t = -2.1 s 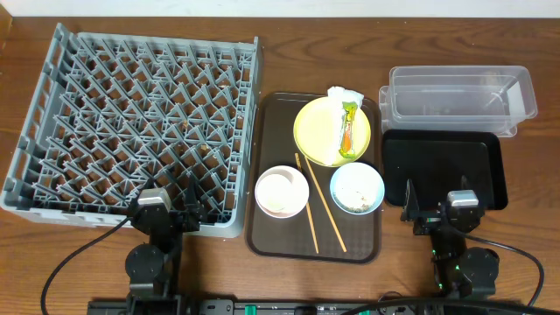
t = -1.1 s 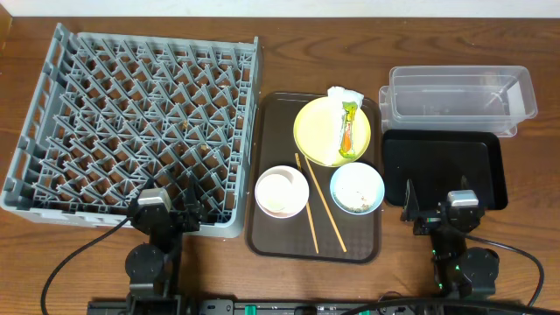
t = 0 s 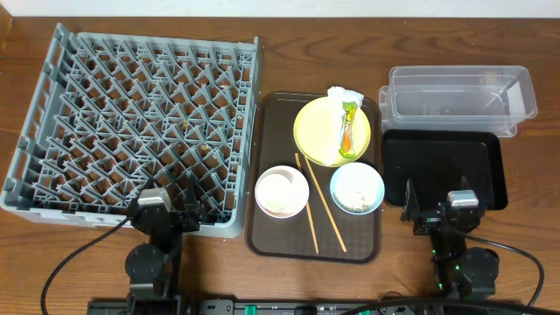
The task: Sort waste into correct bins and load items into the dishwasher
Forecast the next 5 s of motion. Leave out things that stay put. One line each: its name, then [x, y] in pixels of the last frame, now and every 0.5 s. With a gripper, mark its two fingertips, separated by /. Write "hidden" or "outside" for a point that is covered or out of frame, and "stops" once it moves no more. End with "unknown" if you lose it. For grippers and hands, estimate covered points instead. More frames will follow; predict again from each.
green and orange snack wrapper: [348, 129] [348, 129] [348, 129] [348, 129] [348, 129] [348, 129] [348, 129] [348, 130] [366, 99] [401, 80] [424, 108]
white paper napkin: [339, 123] [339, 123] [339, 123] [339, 123] [339, 123] [339, 123] [339, 123] [339, 123] [356, 96] [400, 78] [441, 101]
robot's right gripper: [410, 180]/[460, 178] [411, 180]/[460, 178] [421, 177]/[472, 180] [422, 168]/[473, 171] [403, 139]/[451, 135] [379, 129]/[417, 123] [335, 115]/[366, 110] [335, 134]/[358, 136] [345, 130]/[345, 130] [439, 88]/[439, 88] [426, 59]/[448, 75]

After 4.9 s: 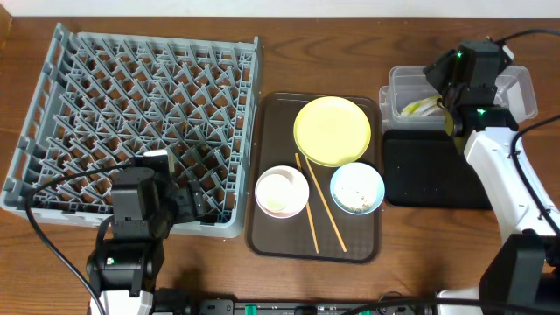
light blue bowl: [357, 188] [357, 188] [357, 188] [357, 188] [362, 183] [386, 162] [411, 158] [412, 163] [427, 165] [453, 163] [464, 164]
leftover rice: [356, 190] [356, 190] [356, 190] hidden hidden hidden [413, 167] [419, 173] [427, 178] [438, 181] [445, 182]
robot's right gripper: [441, 56]/[461, 77] [362, 120]/[391, 121] [326, 181]/[348, 173] [323, 198]/[335, 193] [332, 195]/[332, 195] [360, 155]/[360, 155] [397, 146]/[397, 146] [407, 152]/[407, 152] [414, 148]/[414, 148] [457, 147]/[457, 147] [477, 150]/[477, 150]

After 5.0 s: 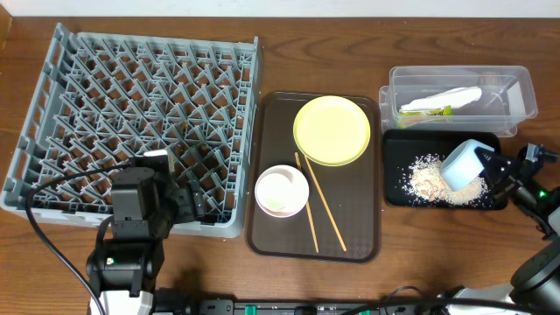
light blue bowl: [464, 164] [454, 163] [433, 153] [402, 141] [371, 126] [345, 108] hidden hidden hidden hidden [339, 130]
white cup: [277, 192] [277, 192] [277, 192] [277, 192] [277, 192] [277, 192] [278, 191] [280, 190] [282, 189] [289, 167] [292, 115]
robot's left gripper: [159, 184]/[199, 184] [159, 184]/[199, 184] [159, 184]/[199, 184] [159, 184]/[199, 184] [159, 184]/[199, 184] [159, 184]/[199, 184] [159, 184]/[199, 184] [159, 184]/[199, 184] [159, 184]/[199, 184] [160, 183]/[200, 183] [197, 145]/[231, 154]
robot's right gripper: [477, 150]/[477, 150] [472, 152]/[472, 152] [436, 143]/[436, 143] [392, 144]/[392, 144] [352, 120]/[352, 120] [321, 133]/[321, 133] [314, 146]/[324, 141] [289, 165]/[300, 158] [286, 184]/[289, 182] [302, 148]/[302, 148] [303, 109]/[303, 109]

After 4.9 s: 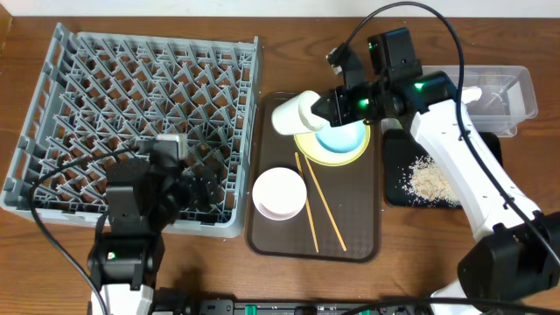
white cup: [297, 114] [276, 122] [267, 123] [263, 124] [265, 125] [262, 129] [254, 137] [253, 138] [256, 136] [256, 135] [247, 135]
robot's left gripper: [187, 157]/[224, 163] [234, 122]/[258, 148] [241, 124]/[259, 156] [242, 124]/[260, 155] [247, 117]/[263, 149] [251, 118]/[264, 153] [259, 123]/[269, 157] [256, 122]/[267, 157] [249, 119]/[261, 153] [250, 122]/[260, 151] [243, 122]/[255, 147]
robot's right gripper: [311, 109]/[311, 109] [288, 115]/[288, 115] [275, 121]/[275, 121] [276, 120]/[276, 120] [276, 122]/[276, 122] [273, 125]/[273, 125] [263, 135]/[263, 135] [263, 136]/[263, 136] [266, 134]/[266, 134] [266, 134]/[266, 133] [282, 119]/[287, 118]

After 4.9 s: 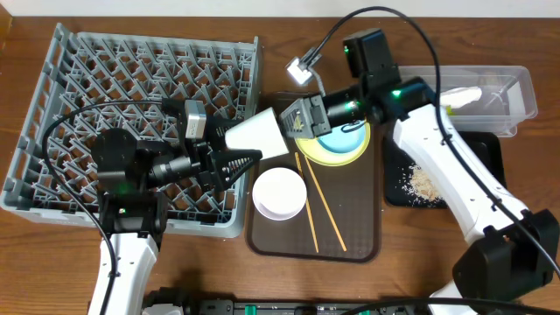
white cup: [256, 136] [222, 131] [187, 141] [166, 165] [167, 173] hidden hidden hidden [167, 173] stops
pale pink bowl: [279, 193] [279, 193] [279, 193] [279, 193] [279, 193] [279, 193] [279, 193] [279, 193] [279, 193] [279, 193] [271, 181]
robot's left gripper: [249, 123]/[260, 151] [209, 125]/[228, 132] [168, 155]/[195, 147] [146, 180]/[176, 168] [152, 181]/[180, 169] [140, 166]/[177, 151] [221, 154]/[261, 158] [286, 186]/[314, 198] [301, 204]/[311, 209] [300, 204]/[309, 209] [302, 201]/[304, 203]
robot's right gripper: [270, 128]/[273, 127] [321, 112]/[330, 113] [366, 125]/[378, 127] [393, 117]/[406, 118] [391, 119]/[409, 120] [392, 114]/[429, 119] [401, 114]/[440, 122] stops

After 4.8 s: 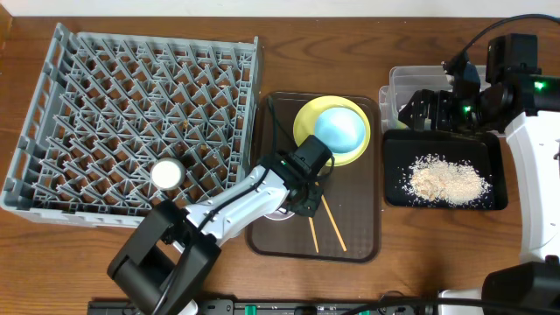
pale pink bowl: [279, 193] [254, 156] [229, 119] [208, 106] [190, 104] [174, 110] [171, 117] stops
robot's left gripper: [303, 202]/[305, 204] [306, 163]/[308, 164] [248, 111]/[249, 112] [208, 93]/[209, 93] [195, 93]/[195, 93] [163, 116]/[170, 105] [136, 119]/[153, 103] [166, 103]/[200, 99] [263, 79]/[300, 95] [344, 131]/[368, 158] [331, 143]/[340, 154]
robot's right gripper: [401, 116]/[440, 124] [401, 116]/[440, 124] [401, 116]/[440, 124] [401, 117]/[440, 124] [401, 117]/[440, 125] [400, 118]/[440, 125] [400, 118]/[440, 126] [411, 122]/[454, 131] [443, 129]/[488, 147] [453, 131]/[499, 152] [453, 131]/[499, 152]

